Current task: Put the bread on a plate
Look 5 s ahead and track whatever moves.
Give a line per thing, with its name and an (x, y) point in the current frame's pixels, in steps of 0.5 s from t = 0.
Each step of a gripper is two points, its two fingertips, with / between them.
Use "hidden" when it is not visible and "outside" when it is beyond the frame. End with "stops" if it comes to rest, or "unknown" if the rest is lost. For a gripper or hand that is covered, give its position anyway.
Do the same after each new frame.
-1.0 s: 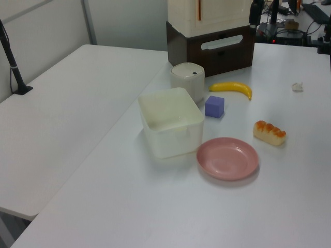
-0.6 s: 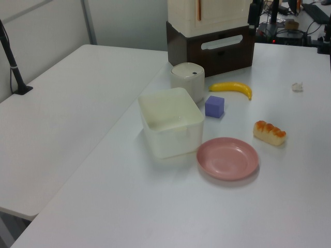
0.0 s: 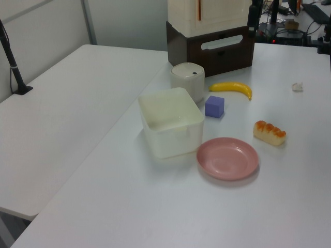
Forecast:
bread roll: (269, 133) (269, 133) (269, 133) (269, 133) (269, 133) (269, 133) (269, 133) (269, 133) (269, 133) (267, 129) (252, 107)
gripper: (255, 29)/(251, 37) (255, 31)/(251, 39) (258, 40)/(255, 48) (262, 61)/(260, 70) (263, 90)/(260, 105) (274, 96)/(274, 112) (266, 105)/(266, 122) (269, 115)/(270, 133) (270, 122)/(272, 141) (268, 128)/(269, 132) (252, 108)/(253, 110)

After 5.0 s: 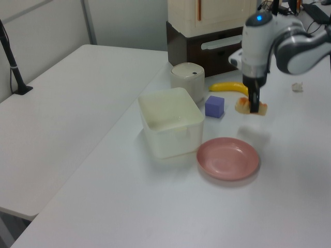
bread roll: (251, 106) (241, 86) (237, 92) (236, 109) (236, 127) (233, 143) (229, 157) (227, 161) stops
gripper: (252, 107)/(252, 109) (241, 83)/(241, 85) (238, 93)/(238, 95) (236, 110)/(237, 112) (238, 129)/(238, 131) (235, 144)/(235, 147) (231, 136)/(231, 153) (233, 110)/(234, 131) (241, 65)/(241, 81) (247, 39)/(239, 47) (249, 29)/(240, 34)

